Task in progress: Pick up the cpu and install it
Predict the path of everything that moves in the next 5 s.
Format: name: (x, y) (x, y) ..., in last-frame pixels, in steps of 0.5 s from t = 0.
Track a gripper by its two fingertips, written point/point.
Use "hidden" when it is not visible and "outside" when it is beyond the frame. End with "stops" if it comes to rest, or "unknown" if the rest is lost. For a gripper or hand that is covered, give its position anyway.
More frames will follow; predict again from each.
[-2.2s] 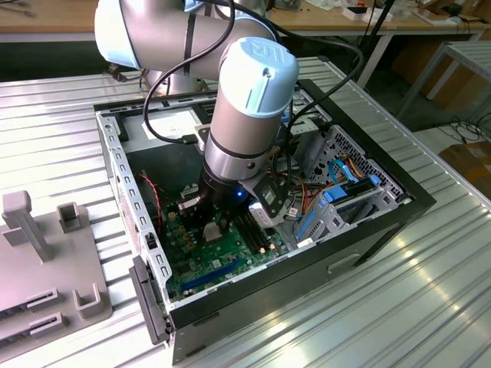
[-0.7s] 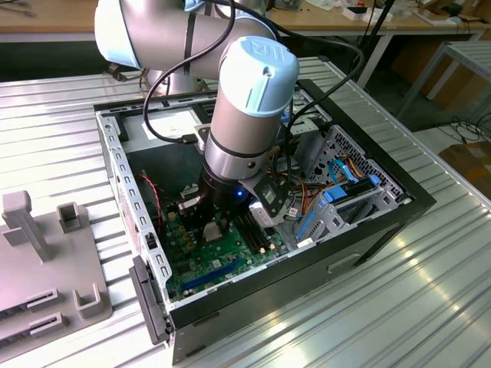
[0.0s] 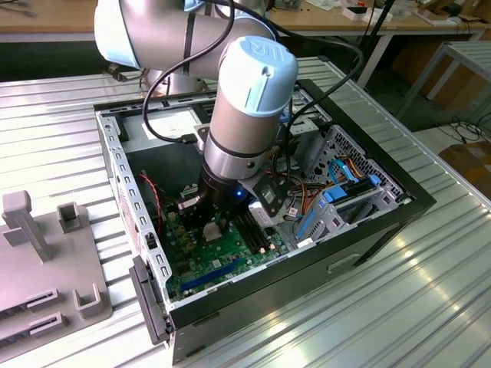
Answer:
gripper: (221, 228)/(198, 235) (221, 228)/(198, 236) (222, 227)/(199, 234) (223, 225)/(200, 232) (224, 221)/(200, 228) (219, 221)/(206, 224) (213, 220)/(212, 220) stops

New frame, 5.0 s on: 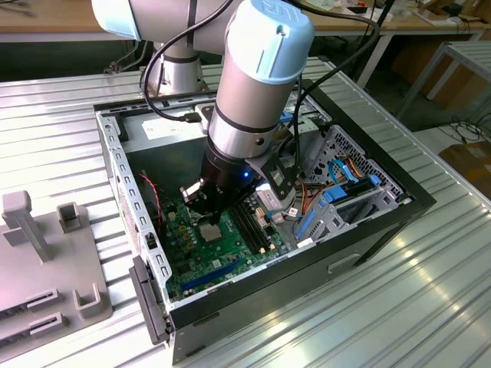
gripper: (213, 220)/(212, 220) (214, 220)/(214, 220) (215, 220)/(214, 220) (215, 220)/(214, 220) (215, 220)/(214, 220) (215, 220)/(214, 220) (215, 219)/(215, 219) (218, 217)/(218, 217) (224, 215)/(224, 215) stops

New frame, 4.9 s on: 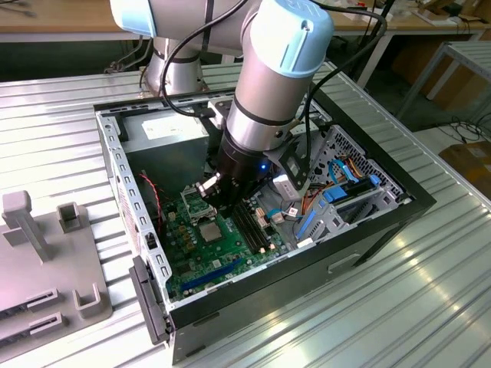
gripper: (225, 214)/(225, 214) (225, 214)/(225, 214) (225, 214)/(225, 214) (229, 210)/(229, 210) (232, 208)/(231, 208) (232, 208)/(231, 208) (233, 207)/(232, 207) (236, 205)/(236, 205) stops

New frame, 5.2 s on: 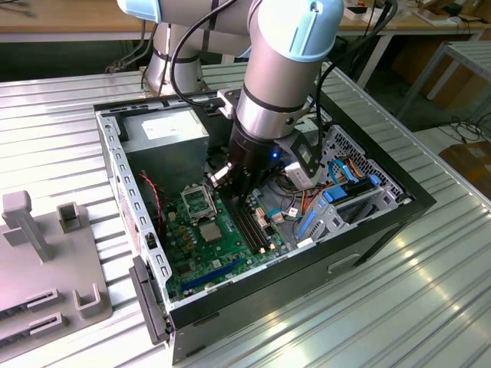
gripper: (238, 204)/(238, 204) (241, 203)/(241, 203) (244, 200)/(243, 201) (244, 200)/(244, 201) (244, 200)/(244, 201) (244, 200)/(244, 201) (243, 200)/(243, 200) (243, 199)/(243, 199) (242, 195)/(242, 195) stops

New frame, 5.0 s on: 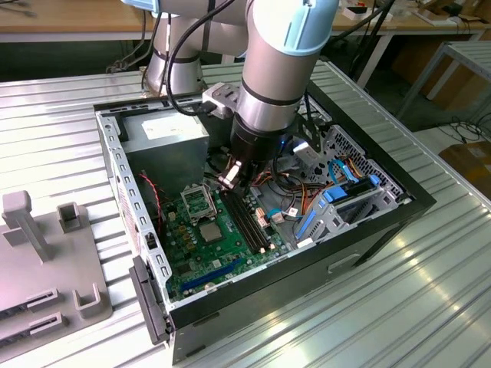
gripper: (242, 194)/(241, 194) (241, 194)/(240, 194) (240, 194)/(240, 194) (240, 193)/(239, 194) (239, 193)/(239, 194) (239, 193)/(239, 194) (239, 193)/(239, 193) (239, 193)/(239, 193) (238, 192)/(238, 192) (238, 188)/(238, 188) (227, 183)/(227, 183)

